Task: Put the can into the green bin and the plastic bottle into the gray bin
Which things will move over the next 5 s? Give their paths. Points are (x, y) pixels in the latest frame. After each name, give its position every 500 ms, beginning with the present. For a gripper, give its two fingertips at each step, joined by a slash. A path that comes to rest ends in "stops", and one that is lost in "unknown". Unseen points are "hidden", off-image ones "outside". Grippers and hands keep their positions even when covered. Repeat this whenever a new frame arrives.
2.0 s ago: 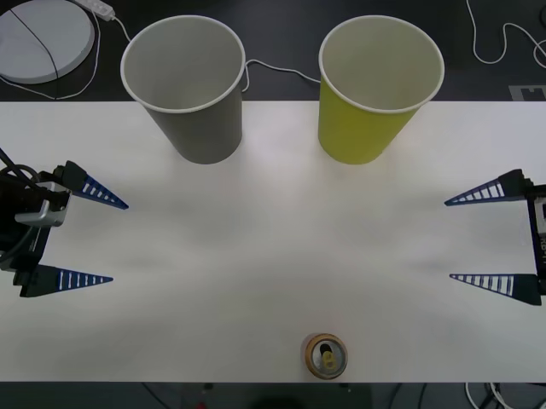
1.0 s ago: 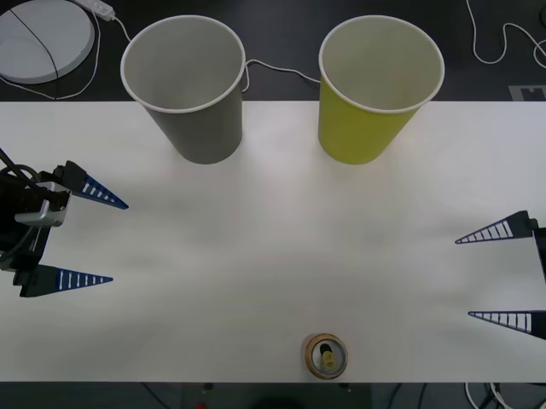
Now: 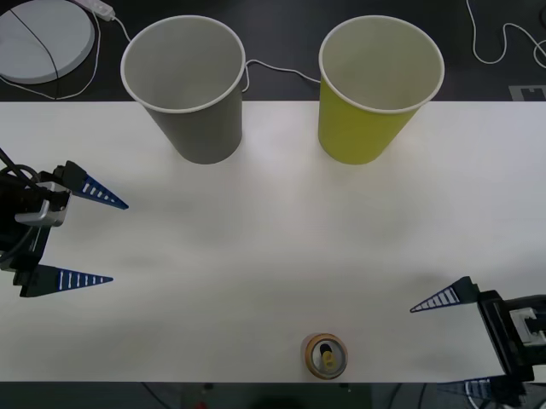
red and yellow Coca-Cola can: (325, 356) (325, 356) (325, 356) (325, 356) (325, 356) (325, 356) (327, 348) (330, 339) (344, 321) (384, 287) (425, 252)
robot's right gripper: (442, 397)/(418, 325) (410, 402)/(392, 330) (376, 394)/(365, 324) (348, 391)/(340, 324) (327, 395)/(321, 329) (313, 397)/(308, 333) (311, 373)/(309, 355) (313, 366)/(311, 350) (331, 347)/(329, 330) (363, 315)/(363, 298) (407, 272)/(409, 257)

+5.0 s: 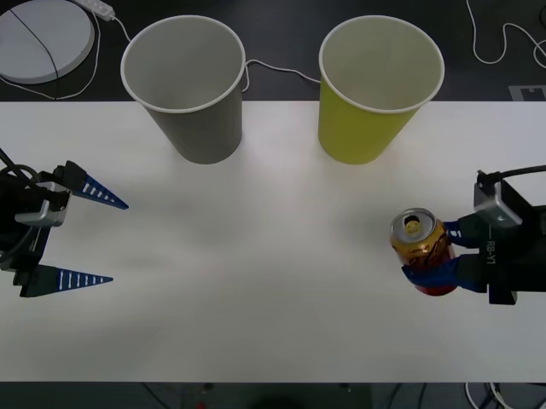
red and yellow Coca-Cola can: (425, 252) (478, 211) (485, 164) (467, 103) (441, 63) (414, 30) (394, 42) (377, 76) (360, 111) stops
robot's right gripper: (407, 272)/(409, 257) (457, 231)/(461, 219) (462, 188)/(467, 176) (449, 128)/(455, 116) (418, 84)/(426, 74) (397, 53)/(405, 44) (400, 42)/(409, 32) (399, 51)/(427, 13) (433, 66)/(453, 22) (482, 124)/(480, 65) (505, 181)/(492, 113)

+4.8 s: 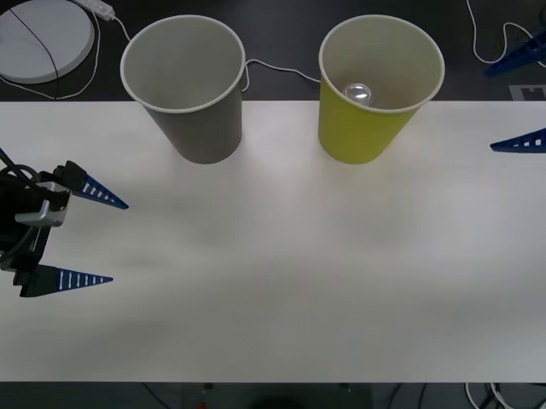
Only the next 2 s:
robot's right gripper: (500, 159)/(491, 93) (513, 208)/(496, 138) (502, 248)/(483, 178) (495, 287)/(475, 217) (487, 296)/(471, 225)

